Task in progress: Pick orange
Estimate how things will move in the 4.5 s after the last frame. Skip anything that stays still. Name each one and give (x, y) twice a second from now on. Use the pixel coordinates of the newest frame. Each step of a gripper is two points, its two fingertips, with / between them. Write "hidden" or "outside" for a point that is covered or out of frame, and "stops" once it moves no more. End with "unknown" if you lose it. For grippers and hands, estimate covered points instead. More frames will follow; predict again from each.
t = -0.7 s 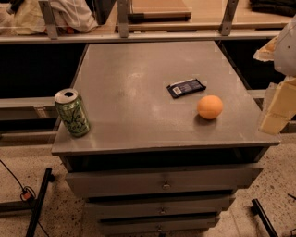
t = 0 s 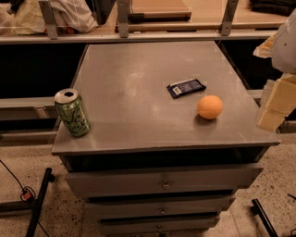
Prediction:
robot gripper: (264, 128)/(254, 53) (255, 123)/(249, 57) (246, 118)/(245, 60) (237, 117)/(239, 64) (228, 123)/(234, 71) (220, 125)/(227, 77) (213, 126)/(220, 83) (207, 126)/(214, 88) (206, 120)/(210, 92) (204, 116)/(207, 94)

